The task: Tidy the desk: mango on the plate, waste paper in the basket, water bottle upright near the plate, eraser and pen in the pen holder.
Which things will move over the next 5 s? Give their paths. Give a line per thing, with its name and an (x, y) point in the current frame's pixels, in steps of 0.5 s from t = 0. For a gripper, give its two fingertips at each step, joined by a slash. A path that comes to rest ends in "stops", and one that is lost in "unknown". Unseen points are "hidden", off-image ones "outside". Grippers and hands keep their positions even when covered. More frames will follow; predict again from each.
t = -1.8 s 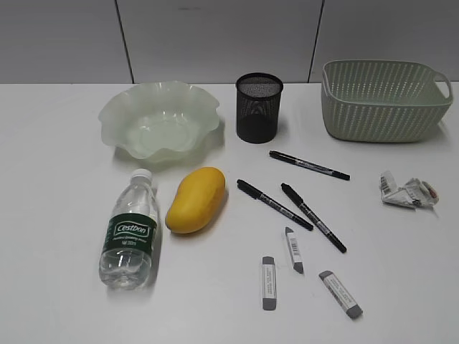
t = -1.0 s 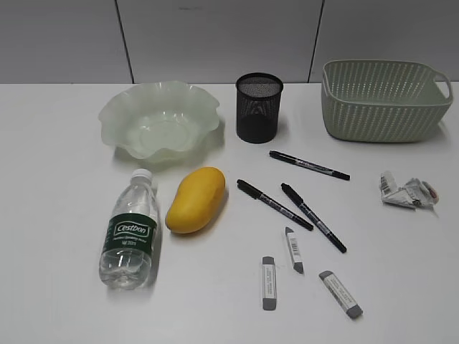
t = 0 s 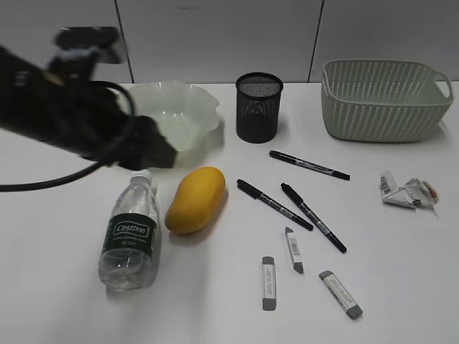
yellow mango: (196, 200) (197, 200) (194, 205) (179, 126) (160, 82) (169, 104) (172, 114) (170, 116) stops
robot's left gripper: (134, 151)/(160, 157) (174, 169)/(211, 177) (184, 185)/(220, 194) (184, 121)/(219, 129) (150, 62)/(182, 68) (150, 79)/(182, 85) (131, 66)/(159, 70) outside outside stops
robot's right gripper: outside outside outside outside outside outside outside outside outside outside (426, 172)/(457, 163)

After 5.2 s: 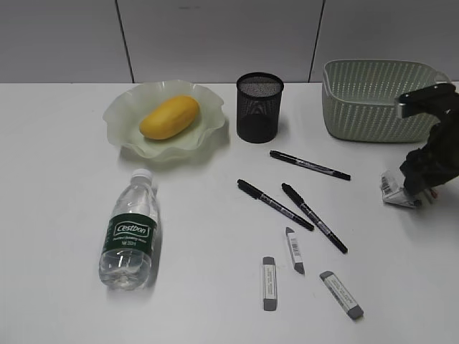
crumpled waste paper: (408, 192) (424, 85) (403, 65) (393, 111) stops
water bottle with green label: (131, 231) (131, 231) (131, 231) (131, 231) (131, 231) (131, 231) (131, 231) (128, 222) (113, 174) (98, 126) (101, 139)
robot's left gripper: outside outside outside outside outside outside (29, 130)/(64, 134) (110, 189)/(152, 190) (121, 206)/(148, 205) (80, 91)/(108, 96) (105, 128)/(130, 137)
robot's right gripper: (415, 181)/(444, 172) (444, 95)/(444, 94) (398, 70)/(428, 63) (454, 85)/outside outside stops

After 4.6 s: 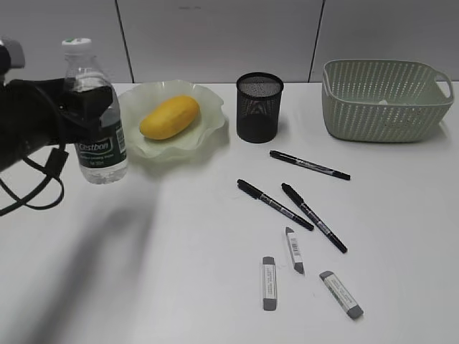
water bottle with green label: (95, 116) (103, 144) (109, 163) stops
black marker pen: (275, 204) (275, 204) (275, 204) (275, 204) (275, 204) (275, 204) (275, 204) (274, 204) (271, 205) (268, 183) (263, 133)
robot's left gripper: (80, 89)/(109, 96) (106, 129)/(131, 138) (92, 111)/(130, 124) outside/(21, 94) outside stops
robot's right gripper: outside outside outside outside outside outside (383, 143)/(407, 136) (258, 178)/(272, 165) (250, 203)/(262, 193) (238, 88)/(243, 85) (251, 21)/(257, 20)

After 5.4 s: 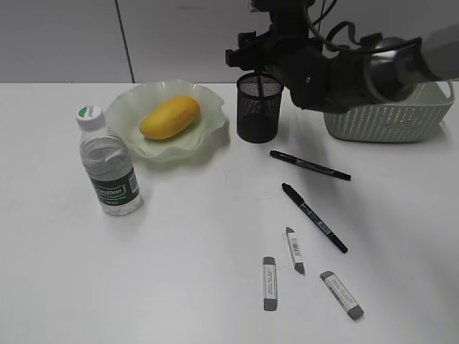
black marker pen: (260, 93) (255, 100) (253, 102) (253, 102) (253, 102) hidden hidden hidden hidden (253, 102) (253, 102)
black marker pen: (313, 217) (313, 217) (313, 217) (313, 217) (313, 217) (313, 217) (313, 217) (309, 217) (300, 178) (292, 43) (273, 16)
grey eraser with barcode sleeve: (294, 250) (294, 250) (294, 250) (294, 250) (294, 250) (294, 250) (294, 250) (291, 250) (283, 248) stops
robot's left gripper: outside outside outside outside (130, 109)/(149, 115) (256, 147)/(285, 152) (290, 182)/(319, 182) (286, 197)/(307, 198) (302, 184)/(308, 184) outside outside
robot's right gripper: (245, 42)/(272, 38) (280, 46)/(308, 35) outside outside stops

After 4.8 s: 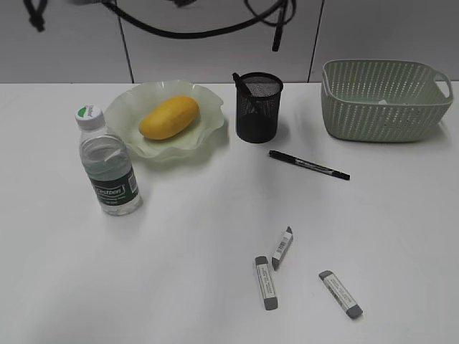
black marker pen: (283, 11) (263, 22) (259, 34) (263, 71) (264, 97) stops
robot's left gripper: outside outside (266, 5)/(270, 6) (262, 30)/(270, 33) outside (138, 1)/(147, 3) (28, 59)/(39, 65) outside outside stops
robot's right gripper: outside outside outside outside outside outside outside outside outside outside (423, 148)/(452, 135)

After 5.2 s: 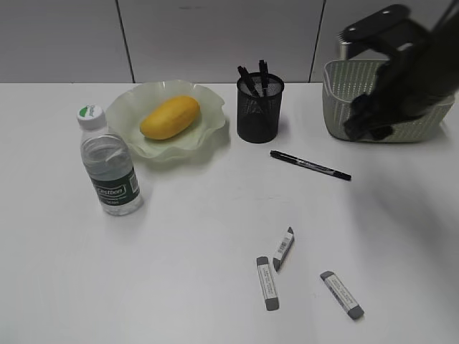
black marker pen: (310, 166) (310, 165) (303, 161) (330, 43) (276, 39) (266, 88) (264, 98) stops
robot's left gripper: outside outside outside outside outside outside outside outside outside/(12, 147) (244, 193)/(274, 213) (271, 226)/(298, 245)
robot's right gripper: (361, 133)/(388, 118) (298, 160)/(312, 145) (294, 160)/(297, 157) (325, 27)/(331, 25) (275, 25)/(280, 24) (260, 49)/(291, 46) (408, 155)/(443, 142) outside stops

